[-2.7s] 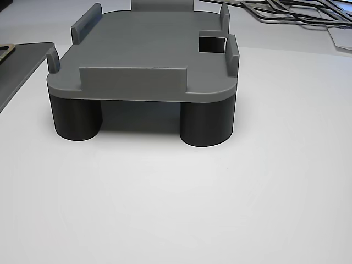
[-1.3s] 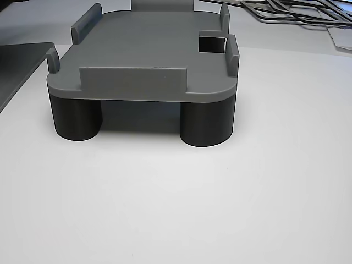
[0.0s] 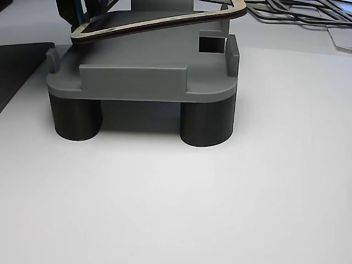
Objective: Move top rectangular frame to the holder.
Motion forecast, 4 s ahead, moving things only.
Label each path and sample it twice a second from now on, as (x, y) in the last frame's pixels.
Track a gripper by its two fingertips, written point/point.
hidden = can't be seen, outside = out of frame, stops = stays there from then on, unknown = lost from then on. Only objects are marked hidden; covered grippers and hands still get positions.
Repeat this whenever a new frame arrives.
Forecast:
tan rectangular frame: (164, 7) (155, 14) (148, 20) (148, 24) (148, 27) (148, 32) (149, 38) (149, 42) (149, 42)
black robot gripper: (78, 29)/(92, 28) (69, 35)/(84, 35) (63, 41)/(78, 42) (63, 43)/(78, 43) (63, 45)/(79, 45) (63, 47)/(79, 46) outside outside outside

